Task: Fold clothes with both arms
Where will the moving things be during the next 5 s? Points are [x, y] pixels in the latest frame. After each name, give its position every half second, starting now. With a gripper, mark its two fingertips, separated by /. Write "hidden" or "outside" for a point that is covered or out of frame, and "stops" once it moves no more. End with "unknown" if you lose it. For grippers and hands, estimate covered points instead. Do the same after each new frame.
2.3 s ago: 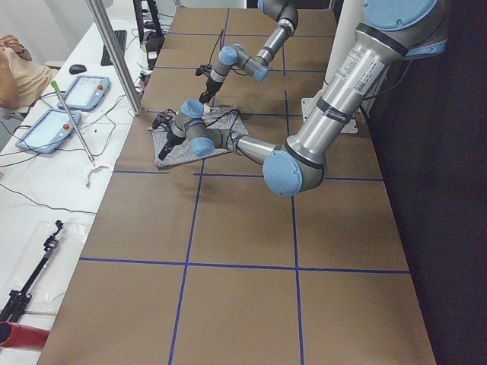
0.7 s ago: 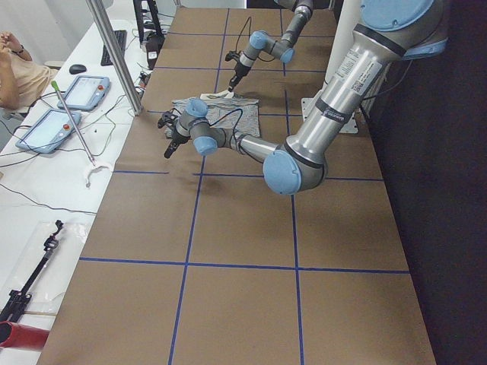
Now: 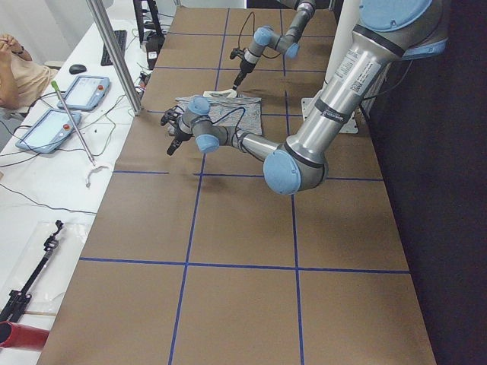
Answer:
robot's left gripper: [170, 154]/[179, 142] [171, 154]/[181, 141] [174, 154]/[183, 141] [174, 155]/[184, 142] [175, 155]/[184, 142] [175, 155]/[184, 142] [176, 155]/[185, 142] [178, 155]/[187, 141] [179, 154]/[187, 141] [179, 153]/[188, 140] [182, 151]/[191, 137]
robot's right gripper: [234, 90]/[238, 86] [247, 90]/[249, 81] [260, 97]/[258, 89] [261, 100]/[258, 95] [260, 103]/[257, 98] [259, 102]/[257, 99] [256, 97]/[256, 97] [259, 88]/[259, 88] [264, 91]/[262, 85] [249, 91]/[245, 78] [239, 96]/[236, 84]

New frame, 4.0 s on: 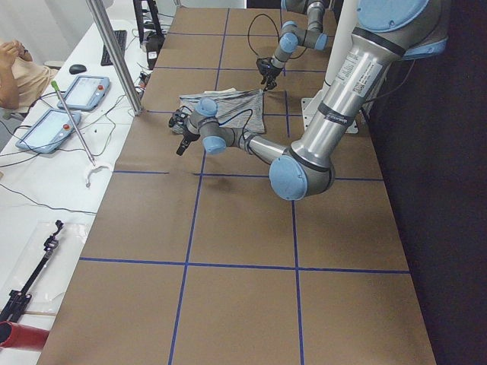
robot's left gripper: [179, 154]/[187, 141] [179, 154]/[188, 140] [182, 151]/[191, 138] [183, 151]/[191, 137] [183, 151]/[191, 137] [183, 151]/[191, 137] [183, 151]/[191, 137] [183, 148]/[192, 134] stops
robot's right gripper: [264, 91]/[262, 86] [250, 90]/[246, 78] [239, 96]/[236, 84] [239, 97]/[236, 87] [236, 94]/[233, 85] [231, 84]/[228, 75] [228, 83]/[224, 71] [217, 94]/[215, 82] [214, 99]/[211, 86] [209, 94]/[206, 84] [200, 80]/[197, 70]

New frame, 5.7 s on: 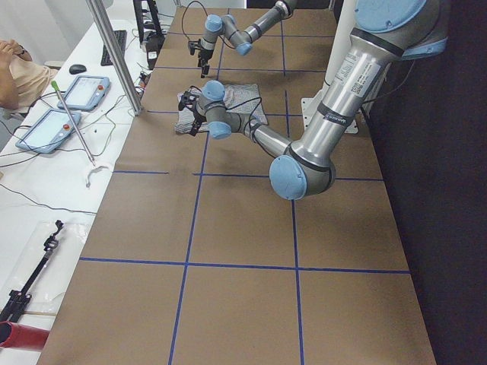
robot's left gripper: [192, 135]/[199, 119] [224, 127]/[227, 110] [251, 127]/[248, 110] [259, 126]/[257, 117] [262, 126]/[259, 117] [263, 126]/[261, 118] [264, 126]/[261, 118] [264, 122]/[264, 121] [263, 121]/[263, 121] [265, 125]/[264, 124] [267, 123]/[267, 123]
robot's right gripper: [202, 79]/[199, 69] [218, 71]/[219, 67] [228, 64]/[233, 64] [230, 68]/[235, 68] [230, 68]/[235, 68] [230, 68]/[235, 68] [230, 68]/[235, 68] [230, 68]/[235, 68] [231, 69]/[237, 69] [245, 76]/[251, 75] [258, 91]/[265, 88]

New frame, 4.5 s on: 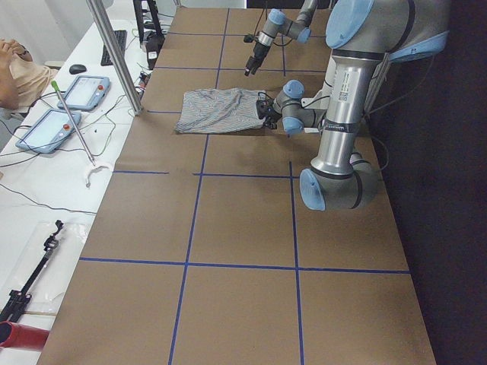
striped shirt: [222, 111] [223, 111] [223, 112] [224, 112] [224, 112] [224, 112] [225, 112] [225, 112] [226, 112] [233, 110] [242, 110]
robot's left gripper: [265, 125]/[265, 124] [267, 123]/[267, 123] [268, 123]/[268, 122] [268, 123]/[268, 122] [269, 123]/[269, 122] [269, 123]/[269, 122] [269, 123]/[269, 122] [269, 123]/[269, 122] [270, 121]/[270, 121] [273, 109]/[273, 108] [284, 90]/[284, 89]
robot's right gripper: [246, 77]/[253, 76] [259, 91]/[265, 88] [257, 95]/[263, 90] [255, 99]/[261, 93] [257, 102]/[262, 96] [257, 103]/[262, 97] [259, 103]/[263, 98] [261, 103]/[263, 100] [262, 102]/[262, 101] [265, 90]/[265, 90] [273, 77]/[273, 76]

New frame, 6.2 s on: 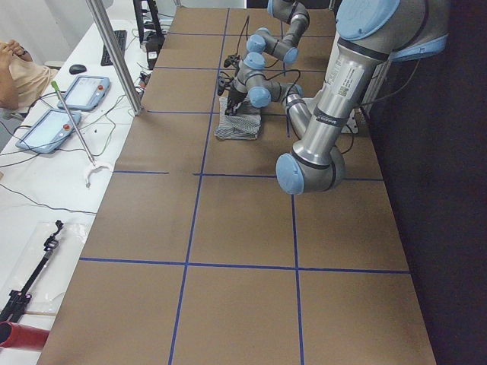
robot's left gripper: [226, 115]/[226, 114] [219, 126]/[219, 126] [216, 127]/[218, 119] [211, 128]/[215, 113] [211, 128]/[215, 113] [211, 127]/[215, 113] [211, 128]/[216, 113] [224, 133]/[226, 118] [223, 140]/[225, 127] [206, 147]/[210, 134] [192, 145]/[198, 133]
robot's right gripper: [233, 97]/[233, 97] [223, 102]/[224, 102] [218, 102]/[222, 97] [228, 108]/[233, 98] [233, 113]/[235, 101] [212, 106]/[215, 93] [195, 88]/[197, 76] [196, 83]/[198, 71] stops

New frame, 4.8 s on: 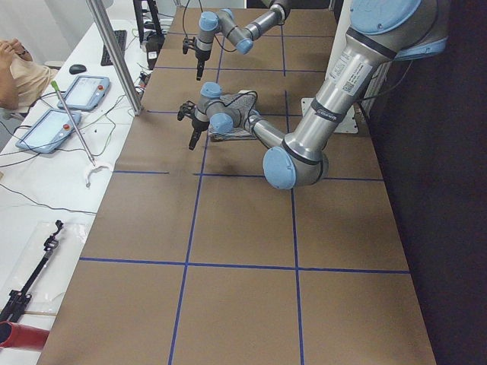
robot's left gripper: [193, 149]/[198, 137] [206, 137]/[213, 123] [240, 132]/[242, 120] [249, 132]/[250, 126] [249, 136]/[249, 129] [248, 136]/[249, 131] [249, 135]/[249, 135] [251, 140]/[251, 140] [247, 141]/[249, 131] [227, 150]/[236, 136] [205, 178]/[220, 165]
robot's right gripper: [198, 81]/[200, 70] [200, 80]/[201, 69] [202, 80]/[203, 69] [202, 80]/[203, 69] [203, 81]/[203, 70] [203, 81]/[204, 70] [203, 81]/[204, 70] [204, 81]/[205, 71] [207, 75]/[208, 65] [220, 47]/[217, 39] [239, 18]/[236, 10]

